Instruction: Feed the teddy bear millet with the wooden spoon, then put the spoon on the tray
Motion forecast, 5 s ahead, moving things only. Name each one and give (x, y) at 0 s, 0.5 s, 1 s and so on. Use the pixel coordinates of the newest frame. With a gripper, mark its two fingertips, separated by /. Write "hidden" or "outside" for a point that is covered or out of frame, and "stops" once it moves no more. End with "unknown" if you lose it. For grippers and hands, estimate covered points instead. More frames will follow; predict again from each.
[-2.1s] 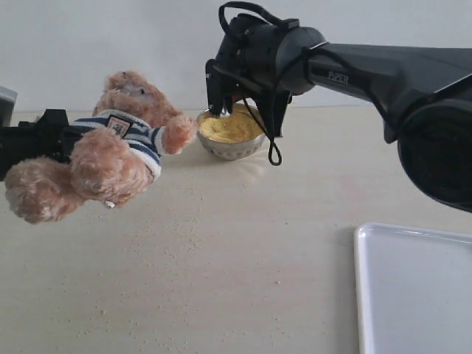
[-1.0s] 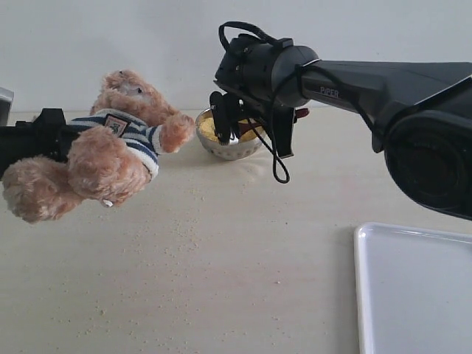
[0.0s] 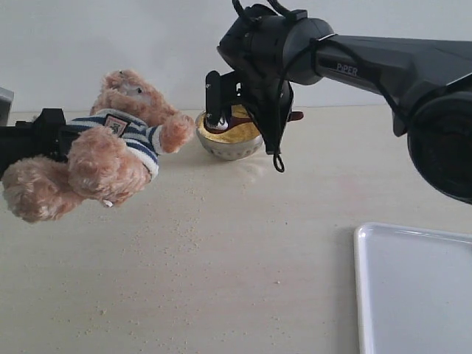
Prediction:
dark wooden spoon: (251, 122) (265, 116) (260, 129) (251, 135) (250, 136) (255, 136) (253, 136) (249, 125) (262, 125) (262, 122) (280, 145)
robot's right gripper: (279, 126)/(278, 117) (292, 119)/(293, 110) (292, 136)/(292, 127) (278, 144)/(278, 136) (278, 147)/(279, 139) (281, 154)/(284, 146) (283, 159)/(285, 151) (273, 145)/(277, 138) (282, 150)/(287, 144) (271, 134)/(278, 130) (291, 173)/(299, 170)

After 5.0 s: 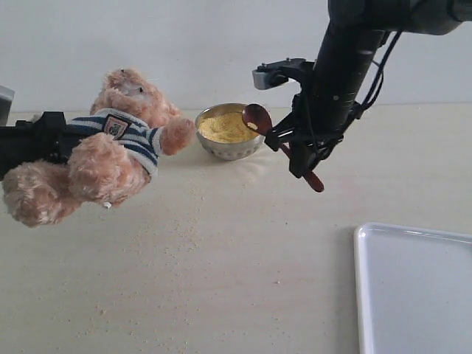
teddy bear in striped shirt: (101, 150) (99, 164) (99, 171) (98, 173) (98, 175) (98, 174) (98, 173) (99, 171) (99, 170) (99, 168) (100, 162)
dark wooden spoon: (280, 145) (280, 133) (249, 141) (208, 142) (195, 124) (198, 136) (196, 137) (190, 122) (172, 113) (186, 103) (225, 71)
robot's left gripper: (108, 152)/(115, 143) (107, 170)/(116, 163) (108, 172)/(116, 164) (112, 175)/(120, 169) (112, 175)/(120, 169) (112, 175)/(120, 168) (112, 175)/(120, 168) (116, 171)/(122, 163) (116, 171)/(122, 163) (117, 170)/(123, 162) (116, 163)/(123, 155)
robot's right gripper: (291, 173)/(299, 170) (288, 159)/(298, 158) (238, 185)/(249, 182) (220, 184)/(232, 181) (202, 165)/(214, 163) (209, 167)/(219, 164) (183, 150)/(194, 146) (211, 154)/(219, 146) (197, 138)/(204, 128) (214, 127)/(220, 116) (229, 110)/(236, 100)

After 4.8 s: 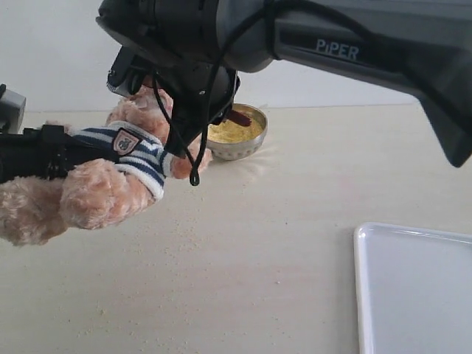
teddy bear in striped shirt: (100, 165) (101, 157) (101, 159) (145, 212) (147, 217) (149, 223) stops
dark wooden spoon: (188, 98) (280, 29) (360, 188) (347, 192) (346, 191) (345, 191) (345, 191) (343, 191) (338, 184) stops
robot's left gripper: (116, 166)/(123, 158) (113, 156)/(120, 149) (109, 158)/(117, 150) (120, 186)/(141, 167) (118, 177)/(142, 154) (62, 144)/(75, 110) (29, 115)/(29, 112) outside outside stops
robot's right gripper: (219, 119)/(225, 108) (288, 64)/(299, 59) (367, 218)/(379, 215) (352, 231)/(363, 229) (350, 231)/(361, 228) (350, 231)/(361, 228) (350, 231)/(361, 228) (348, 231)/(359, 228) (343, 225)/(354, 223) (339, 222)/(350, 220) (339, 223)/(350, 220)

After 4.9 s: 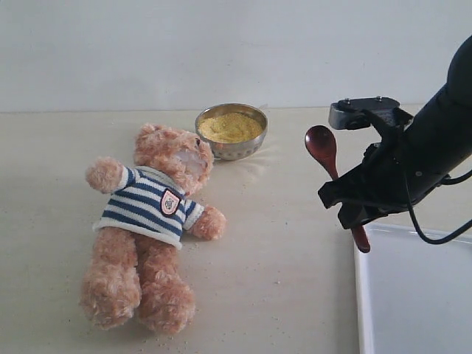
dark wooden spoon: (336, 184) (337, 185) (338, 186) (338, 184) (338, 181) (337, 181) (336, 184) (345, 184) (356, 183) (367, 182) (392, 212)
robot's right gripper: (339, 222)/(350, 220) (338, 219)/(349, 217) (339, 224)/(350, 222) (339, 220)/(350, 218) (339, 218)/(350, 216) (339, 220)/(350, 218) (338, 225)/(349, 224) (338, 224)/(348, 223) (336, 222)/(347, 220) (367, 223)/(378, 220) (436, 317)/(448, 315)

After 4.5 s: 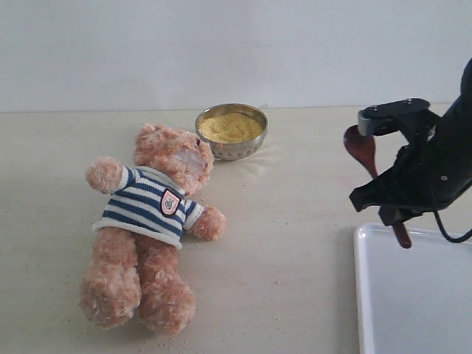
dark wooden spoon: (376, 181) (393, 214) (409, 246) (425, 277) (428, 288) (424, 286) stops
robot's right gripper: (375, 222)/(386, 219) (435, 323)/(448, 320) (433, 332)/(445, 329) (434, 319)/(447, 316) (436, 329)/(448, 326) (427, 331)/(457, 324) (447, 285)/outside (467, 155)/(468, 155) outside outside outside

